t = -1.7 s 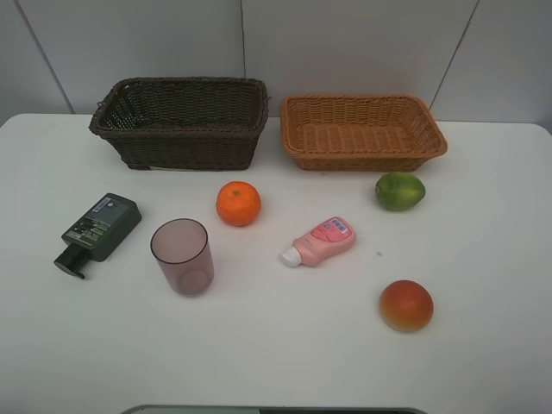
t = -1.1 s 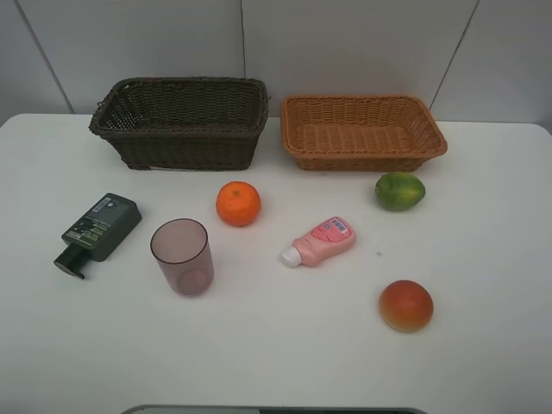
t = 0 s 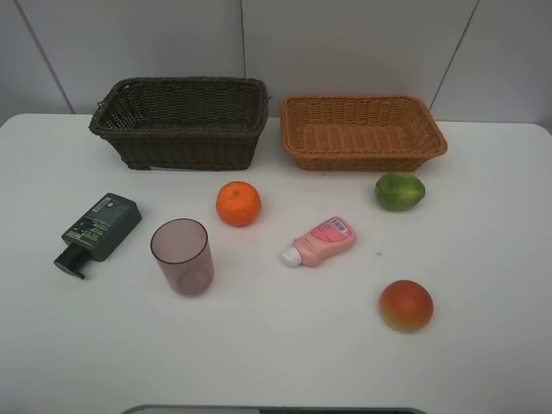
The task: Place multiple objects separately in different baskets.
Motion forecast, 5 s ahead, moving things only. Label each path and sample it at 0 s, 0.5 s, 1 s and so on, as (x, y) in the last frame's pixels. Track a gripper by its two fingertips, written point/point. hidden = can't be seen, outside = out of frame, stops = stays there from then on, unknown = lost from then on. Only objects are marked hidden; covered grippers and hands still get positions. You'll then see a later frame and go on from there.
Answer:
black robot gripper: outside outside outside (398, 233)/(426, 227) (381, 240)/(428, 238) (376, 258)/(443, 260) (380, 283)/(446, 289) (376, 280)/(441, 288) (378, 287)/(442, 293) (376, 296)/(441, 300) (374, 296)/(438, 301)

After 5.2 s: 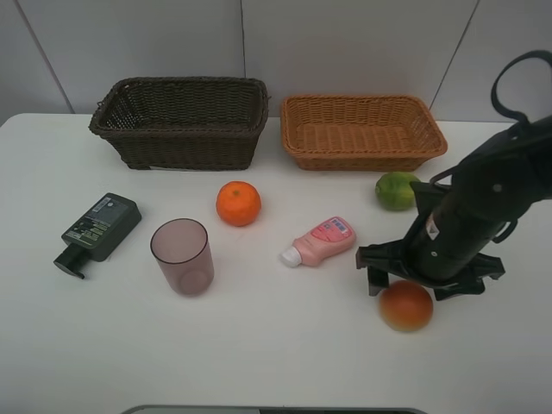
red-orange peach: (406, 305) (406, 305) (406, 305) (406, 306) (406, 306) (406, 307) (412, 300) (420, 258) (399, 154) (382, 100) (354, 116)
black robot gripper: (373, 295)/(437, 300) (376, 299)/(437, 304) (379, 303)/(437, 308) (380, 304)/(436, 309) (381, 304)/(435, 308) (383, 304)/(434, 308) (387, 298)/(440, 299) (394, 262)/(447, 252) (376, 157)/(428, 142) (362, 100)/(405, 93) (338, 117)/(373, 114)

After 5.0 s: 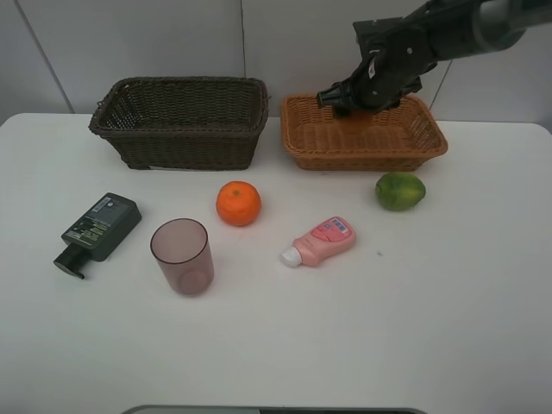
red-orange peach: (354, 116) (337, 115) (320, 115) (308, 116) stops
black robot gripper: (338, 117)/(373, 114) (341, 116)/(380, 112) (344, 115)/(386, 111) (353, 113)/(398, 107) (376, 114)/(424, 109) (390, 121)/(442, 118) (388, 147)/(438, 146) (380, 179)/(432, 179) (374, 186)/(428, 184) (369, 189)/(423, 187) (365, 192)/(418, 190)

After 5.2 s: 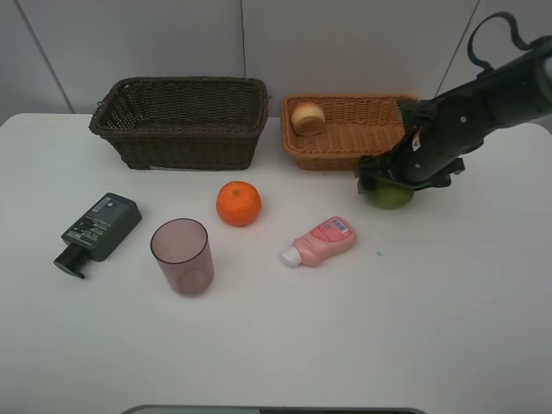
green lime: (390, 190) (390, 190) (390, 190) (405, 188) (410, 161) (412, 130) (395, 114) (382, 121) (382, 123) (382, 129) (381, 135)
black robot gripper: (363, 193)/(416, 191) (364, 198)/(414, 196) (364, 198)/(414, 196) (376, 198)/(430, 194) (380, 173)/(438, 168) (381, 142)/(443, 136) (367, 125)/(422, 120) (357, 132)/(406, 127) stops

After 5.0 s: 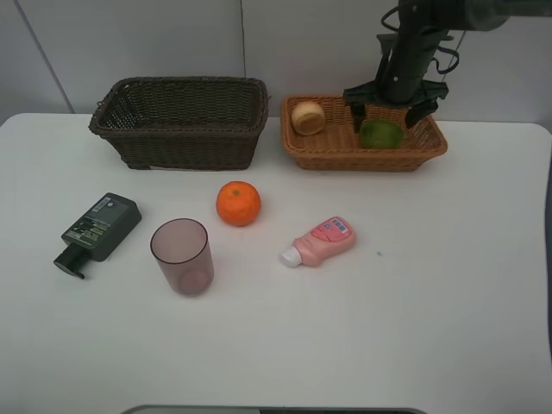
black robot gripper: (357, 132)/(409, 128) (359, 117)/(413, 114) (342, 152)/(389, 145) (321, 200)/(357, 188) (299, 248)/(326, 231) (311, 242)/(332, 228) (322, 245)/(331, 227) (334, 256)/(325, 228) (342, 266)/(318, 229) (339, 263)/(320, 230) (337, 261)/(322, 231)

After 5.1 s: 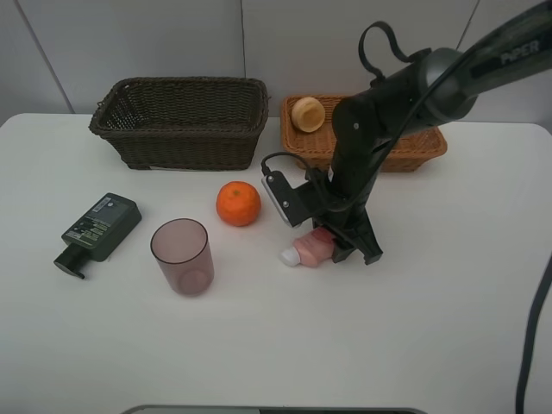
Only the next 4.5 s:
pink bottle with white cap: (320, 243) (297, 189) (273, 135) (248, 81) (226, 44) (216, 55) (213, 82) (200, 113) (190, 136) (191, 137)
black robot gripper: (336, 260)/(323, 231) (306, 209)/(303, 182) (276, 158)/(283, 133) (243, 105)/(259, 84) (208, 66)/(229, 57) (192, 77)/(215, 74) (188, 106)/(212, 102) (192, 111)/(208, 97) (206, 114)/(204, 91) (224, 144)/(213, 114)

